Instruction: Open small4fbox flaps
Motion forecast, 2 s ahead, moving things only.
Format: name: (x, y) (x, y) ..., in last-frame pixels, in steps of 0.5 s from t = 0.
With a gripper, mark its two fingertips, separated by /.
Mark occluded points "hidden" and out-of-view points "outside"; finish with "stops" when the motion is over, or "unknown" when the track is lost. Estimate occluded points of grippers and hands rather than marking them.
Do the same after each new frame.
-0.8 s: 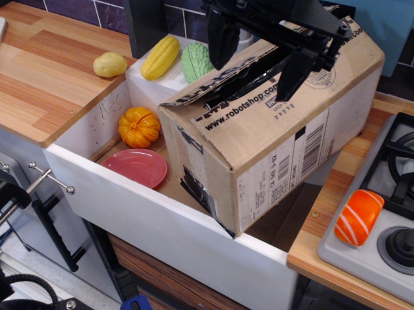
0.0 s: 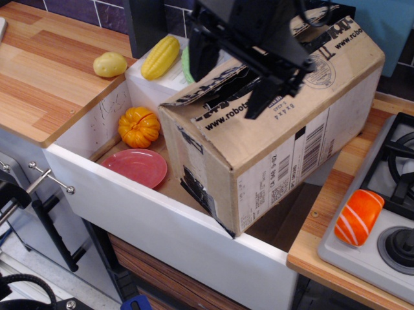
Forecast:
cardboard box: (269, 121) (269, 121) (269, 121) (267, 119) (264, 115)
black robot gripper: (196, 81)/(250, 119) (180, 79)/(228, 117) (164, 77)/(206, 115) (147, 67)/(181, 101) (122, 46)/(149, 80)

